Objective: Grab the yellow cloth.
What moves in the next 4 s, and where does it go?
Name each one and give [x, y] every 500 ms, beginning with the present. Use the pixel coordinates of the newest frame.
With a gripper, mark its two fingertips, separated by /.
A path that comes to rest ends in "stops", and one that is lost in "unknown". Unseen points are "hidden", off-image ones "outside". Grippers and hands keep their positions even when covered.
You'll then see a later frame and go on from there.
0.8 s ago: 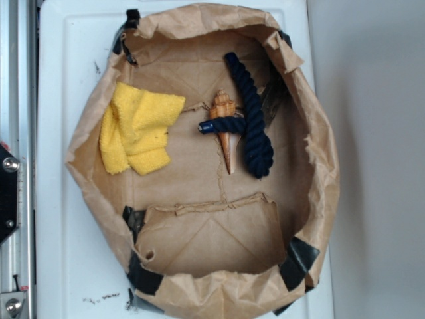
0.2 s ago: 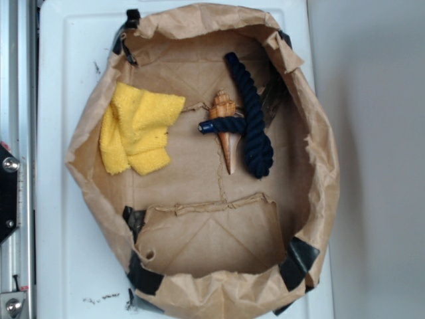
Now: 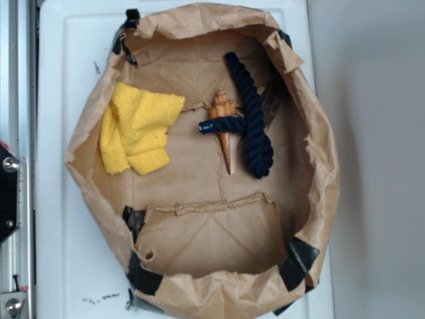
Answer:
yellow cloth: [137, 128] [137, 128] hidden [137, 128] [137, 128] [138, 128] [138, 129] [145, 136] [142, 165]
black robot gripper: outside outside [110, 103]/[183, 123] [156, 115]/[221, 134] [155, 116]/[210, 133] [143, 115]/[186, 128] [144, 117]/[163, 123] [146, 113]/[163, 119] [123, 138]/[141, 144]

